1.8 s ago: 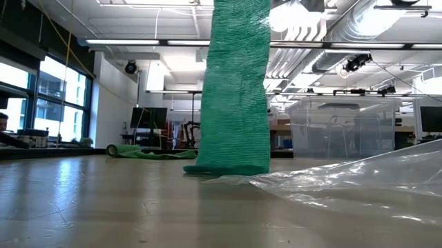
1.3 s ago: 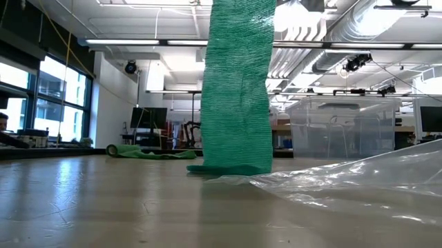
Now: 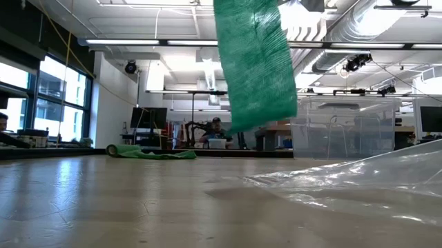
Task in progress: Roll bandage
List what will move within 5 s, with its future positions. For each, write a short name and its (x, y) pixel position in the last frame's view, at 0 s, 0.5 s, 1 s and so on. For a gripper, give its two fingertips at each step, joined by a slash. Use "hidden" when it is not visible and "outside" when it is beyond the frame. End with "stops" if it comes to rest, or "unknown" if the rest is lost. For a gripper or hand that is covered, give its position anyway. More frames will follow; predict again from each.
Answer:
dark green bandage: (257, 61) (252, 64) (249, 66) (244, 62) (235, 63) (242, 68) (248, 73) (239, 72) (252, 65) (273, 55) (269, 57)
robot's right gripper: outside outside (251, 4)/(251, 4) outside outside outside outside outside outside outside outside

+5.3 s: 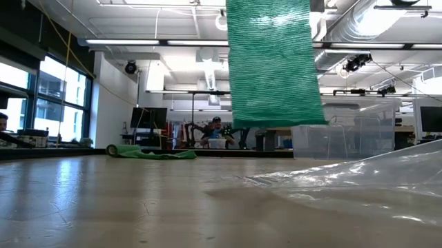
dark green bandage: (274, 62) (262, 60) (246, 61) (242, 60) (256, 52) (257, 47) (256, 45) (264, 41) (269, 39) (262, 36) (276, 41)

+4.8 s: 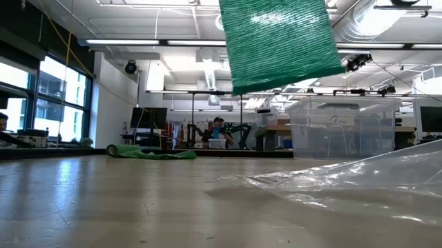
dark green bandage: (280, 40) (270, 42) (260, 44) (283, 34) (266, 38) (267, 34) (262, 37) (218, 59) (202, 64) (192, 70) (200, 74)

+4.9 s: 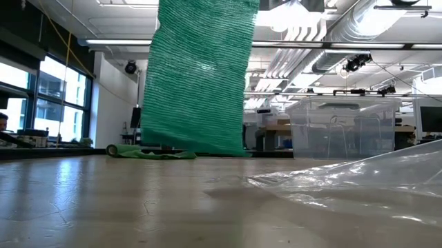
dark green bandage: (199, 75) (203, 71) (204, 68) (192, 68) (199, 73) (210, 69) (218, 51) (222, 40) (223, 43) (303, 14) (271, 2)

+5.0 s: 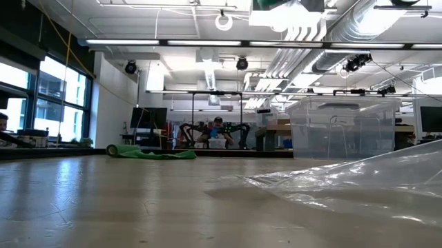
dark green bandage: (271, 2) (286, 28) (282, 29) (227, 31) (217, 20) (213, 30) (208, 46) (206, 50) (204, 54) (210, 60) (210, 58)

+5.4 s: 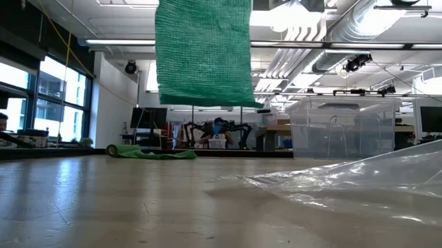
dark green bandage: (204, 52) (244, 18) (233, 20) (228, 6) (243, 19) (234, 20) (213, 16) (185, 13) (182, 20) (176, 3) (198, 19)

